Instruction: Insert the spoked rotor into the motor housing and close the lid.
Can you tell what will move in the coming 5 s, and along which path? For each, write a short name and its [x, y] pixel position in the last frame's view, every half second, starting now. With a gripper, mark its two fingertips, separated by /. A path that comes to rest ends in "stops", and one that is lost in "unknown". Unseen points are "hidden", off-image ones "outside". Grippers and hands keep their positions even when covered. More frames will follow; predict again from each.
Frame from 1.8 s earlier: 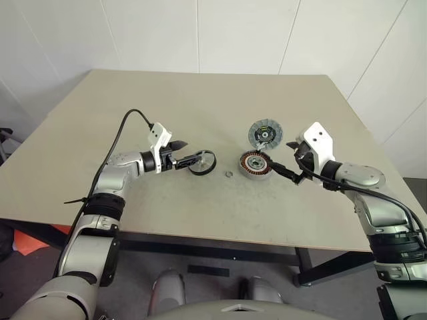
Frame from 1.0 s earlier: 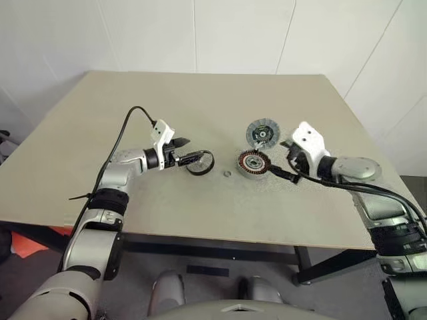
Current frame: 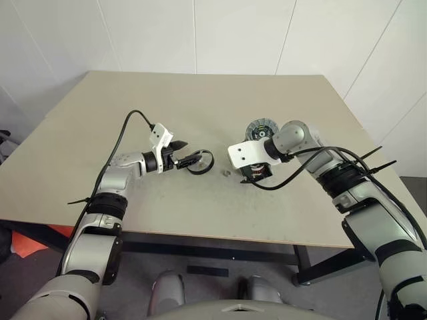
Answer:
left gripper: [202, 157]/[188, 143] [203, 156]/[189, 143] [203, 155]/[189, 142] [202, 155]/[188, 141] [202, 156]/[188, 142] [202, 158]/[188, 144] [202, 160]/[189, 145] [205, 160]/[192, 145] [204, 159]/[191, 145] [203, 157]/[189, 144] [193, 157]/[179, 144]
right gripper: [240, 182]/[238, 148] [247, 183]/[231, 148] [249, 183]/[227, 155] [248, 182]/[225, 158] [243, 179]/[228, 161] [239, 176]/[226, 161] [235, 174]/[224, 160] [231, 174]/[222, 152] [228, 141]/[235, 115] [211, 139]/[229, 119] [201, 156]/[220, 146]

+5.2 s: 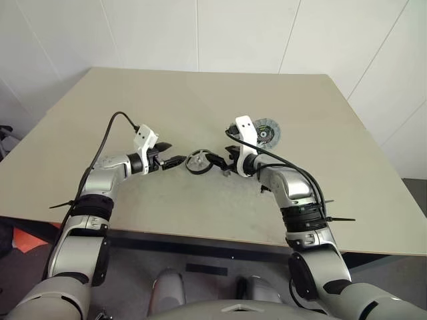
spoked rotor with black rim: [199, 162] [199, 161] [199, 162] [197, 162] [204, 152] [217, 140] [219, 140] [211, 143] stops
right gripper: [205, 155]/[225, 148] [200, 161]/[220, 156] [201, 162]/[216, 158] [205, 160]/[211, 157] [213, 149]/[216, 147] [223, 139]/[226, 135] [224, 138]/[226, 135] [217, 134]/[223, 128] [213, 136]/[225, 126] [208, 171]/[220, 159] [213, 178]/[224, 164]

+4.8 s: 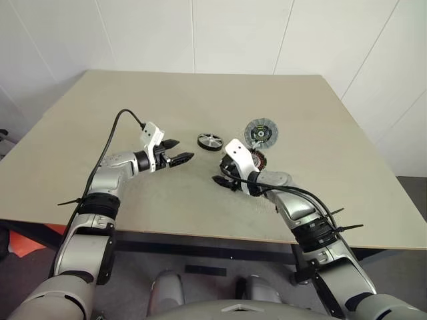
small metal ring: hidden [225, 173] hidden hidden hidden hidden hidden [253, 159] [253, 159] hidden hidden
right gripper: [212, 177]/[223, 164] [216, 179]/[226, 165] [219, 176]/[226, 169] [221, 174]/[225, 170] [246, 154]/[249, 151] [255, 152]/[259, 149] [252, 156]/[256, 153] [249, 161]/[257, 151] [252, 155]/[263, 143] [253, 154]/[261, 145] [250, 159]/[254, 155]

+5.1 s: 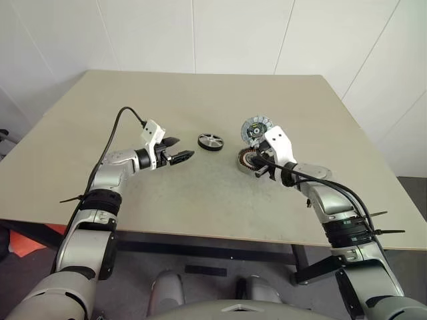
right gripper: [251, 159]/[254, 156] [252, 153]/[256, 150] [251, 157]/[254, 155] [250, 157]/[254, 154] [253, 146]/[257, 143] [251, 154]/[254, 151] [253, 147]/[257, 144] [251, 154]/[254, 151] [246, 147]/[250, 142] [246, 147]/[255, 138] [236, 149]/[249, 138]

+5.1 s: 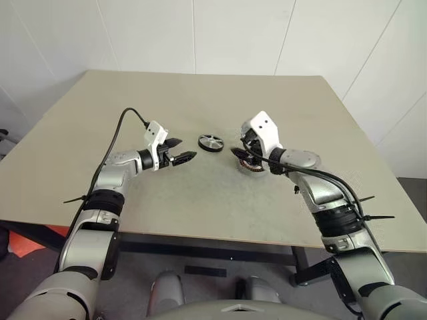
spoked rotor with black rim: [211, 143] [210, 142] [209, 142] [210, 142] [209, 142] [210, 142] [214, 136] [215, 137] [217, 135] [218, 136] [222, 136]
left gripper: [197, 153]/[183, 141] [195, 151]/[179, 139] [193, 152]/[178, 140] [192, 152]/[178, 140] [192, 152]/[177, 141] [189, 151]/[175, 140] [189, 151]/[174, 140] [189, 151]/[174, 140] [189, 151]/[174, 140] [191, 151]/[175, 140] [206, 142]/[190, 133]
right gripper: [230, 149]/[244, 138] [211, 158]/[224, 144] [212, 151]/[225, 139] [210, 152]/[223, 140] [209, 154]/[222, 141] [209, 150]/[219, 141] [213, 146]/[219, 140] [215, 143]/[219, 138] [212, 142]/[218, 136] [215, 137]/[225, 128] [278, 87]/[306, 81]

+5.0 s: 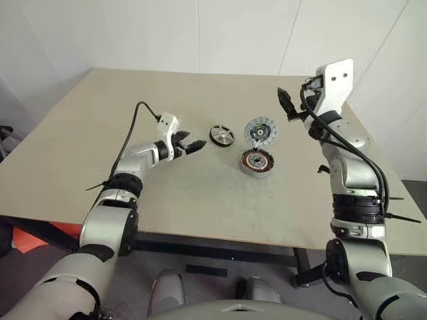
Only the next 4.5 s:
left gripper: [206, 142]/[190, 133] [218, 141]/[199, 137] [228, 140]/[209, 139] [231, 135]/[213, 136] [234, 130]/[217, 133] [231, 133]/[220, 135] [228, 133]/[222, 134] [227, 134]/[222, 135] [226, 135]/[222, 137] [218, 131]/[215, 132]
right gripper: [278, 87]/[306, 81] [289, 94]/[316, 89] [291, 93]/[318, 89] [291, 96]/[319, 92] [292, 99]/[319, 94] [293, 99]/[320, 94] [294, 99]/[320, 95] [294, 99]/[321, 95] [295, 99]/[322, 95] [299, 109]/[326, 103]

